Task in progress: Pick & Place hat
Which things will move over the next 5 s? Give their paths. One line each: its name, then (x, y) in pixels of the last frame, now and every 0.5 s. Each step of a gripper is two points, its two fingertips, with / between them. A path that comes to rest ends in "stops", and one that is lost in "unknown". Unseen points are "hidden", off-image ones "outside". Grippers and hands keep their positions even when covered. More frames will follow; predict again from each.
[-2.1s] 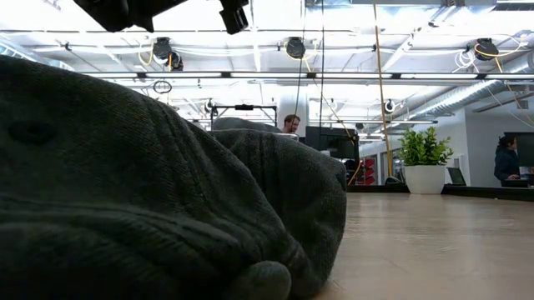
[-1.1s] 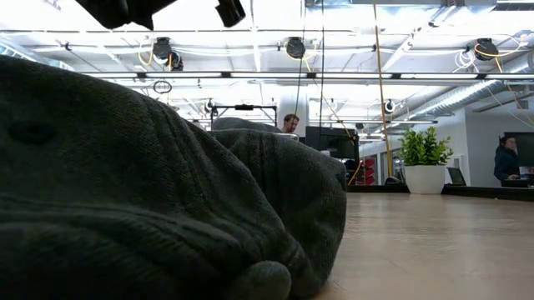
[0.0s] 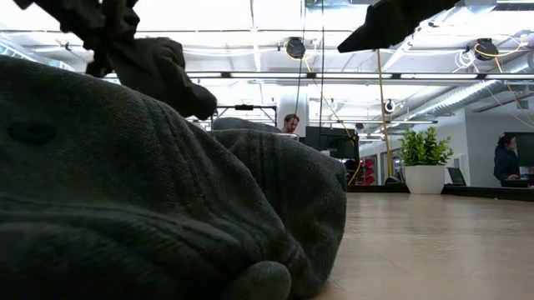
dark green baseball cap: (162, 79) (163, 118) (165, 117) (162, 120) (161, 125) (166, 132) hidden hidden (167, 132) hidden hidden
clear plastic bin: (255, 165) (255, 165) (257, 165) (257, 165) (258, 165) (266, 166) stops
gray baseball cap: (252, 157) (254, 157) (255, 157) (255, 157) (256, 157) (261, 157) stops
robot's left gripper: (151, 74)/(152, 73) (154, 113)/(155, 112) (160, 106)/(160, 105) (158, 101)/(158, 101) (164, 107)/(164, 106) (169, 129)/(170, 125) (164, 140)/(177, 110) (174, 115)/(179, 73) (164, 141)/(177, 100) (149, 135)/(174, 104) (91, 129)/(127, 113)

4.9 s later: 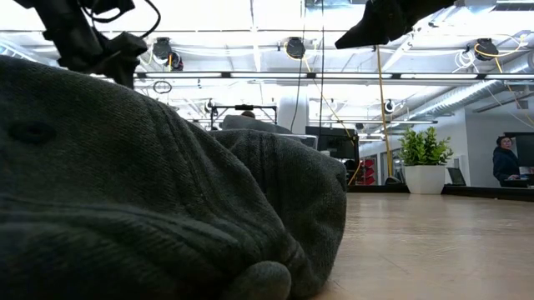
robot's left gripper: (101, 126)/(135, 108) (55, 133)/(96, 127) (105, 121)/(133, 99) (137, 105)/(154, 74) (126, 129)/(133, 117) (105, 141)/(105, 141) (100, 153)/(101, 153) (146, 114)/(147, 113) (145, 161)/(145, 161) (156, 124)/(156, 124) (177, 46)/(177, 38)
robot's right gripper: (337, 45)/(347, 37) (337, 45)/(347, 37) (337, 45)/(347, 37) (337, 46)/(347, 37) (336, 44)/(345, 37) (332, 54)/(342, 47) (331, 55)/(339, 48) stops

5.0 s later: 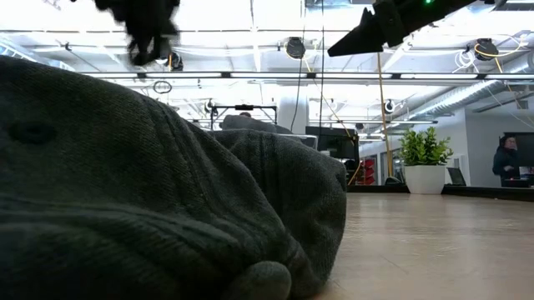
dark green baseball cap: (142, 187) (142, 187) (142, 187) (142, 187) (142, 187) (143, 187) (147, 187) (151, 186) (155, 183) (171, 172) (192, 162)
robot's left gripper: (177, 46)/(177, 38) outside (102, 53)/outside (9, 137)/(8, 116) (21, 163)/(37, 135) (1, 183)/(30, 136) (8, 184)/(35, 140) (4, 172)/(29, 118) (3, 195)/(30, 145) (11, 185)/(35, 118) (19, 138)/(21, 110)

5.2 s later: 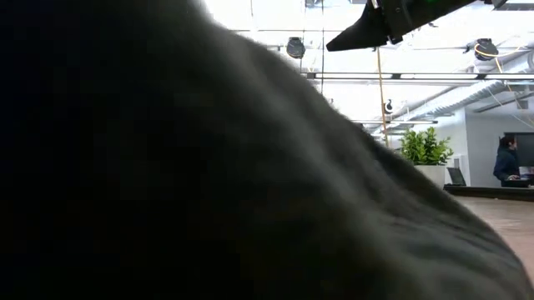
dark green baseball cap: (200, 158) (269, 48) (277, 10) (259, 18) (261, 22) (263, 25) (267, 23) (305, 13) (343, 2) (360, 0) (343, 17)
robot's left gripper: (44, 83)/(44, 77) outside outside outside outside outside outside (201, 14)/outside (224, 37)/outside (265, 29)/outside (266, 11)/outside
robot's right gripper: (329, 48)/(332, 48) (331, 53)/(333, 51) (338, 40)/(333, 69) (336, 19)/(318, 65) outside outside outside outside outside outside outside

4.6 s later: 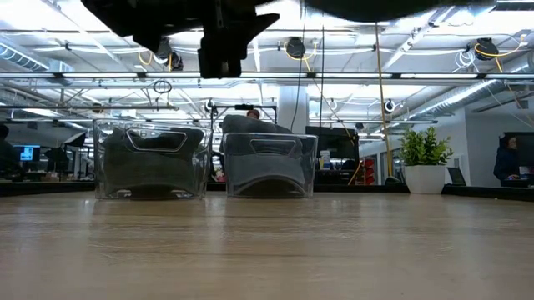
dark green baseball cap: (363, 0) (338, 21) (326, 41) (314, 61) (288, 74) (241, 74) (194, 75) (173, 89) (165, 103) (163, 108) (168, 103)
robot's left gripper: (268, 20)/outside (264, 6)/outside outside (264, 5)/(264, 3) (264, 8)/(264, 7) outside (155, 39)/(155, 38) (156, 78)/(156, 78) (149, 116)/(150, 111) (153, 101)/(154, 68) (157, 89)/(159, 47)
robot's right gripper: outside outside outside outside/(322, 3) outside outside/(339, 7) outside/(339, 25) outside/(337, 20) stops

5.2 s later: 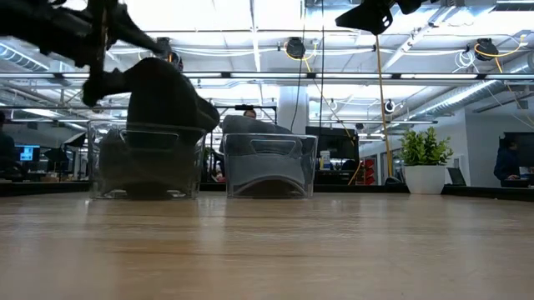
dark green baseball cap: (169, 100) (157, 107) (150, 115) (143, 123) (156, 128) (163, 127) stops
dark green baseball cap: (148, 161) (148, 161) (145, 162) (141, 162) (159, 163) (162, 163) (155, 163) stops
clear plastic bin: (146, 161) (146, 161) (144, 161) (142, 161) (162, 161) (162, 161) (153, 161) stops
clear plastic bin: (270, 166) (270, 166) (270, 166) (270, 166) (277, 166) (283, 166) stops
gray baseball cap: (264, 157) (264, 157) (264, 157) (264, 157) (268, 157) (273, 157) stops
robot's left gripper: (158, 86)/(165, 50) (137, 50)/(149, 24) (188, 49)/(188, 46) (154, 116)/(154, 116) (148, 153)/(148, 153) (169, 123)/(170, 123) (168, 54)/(169, 52) (150, 36)/(147, 31) (132, 65)/(130, 61) (122, 74)/(118, 70) (123, 75)/(120, 71)
robot's right gripper: outside/(337, 21) outside/(337, 21) outside/(337, 21) outside/(337, 22) outside/(337, 22) outside/(337, 22) outside/(341, 16) (403, 16)/(391, 35) (437, 28)/(416, 51) (458, 25)/(421, 51) (431, 52)/(406, 71)

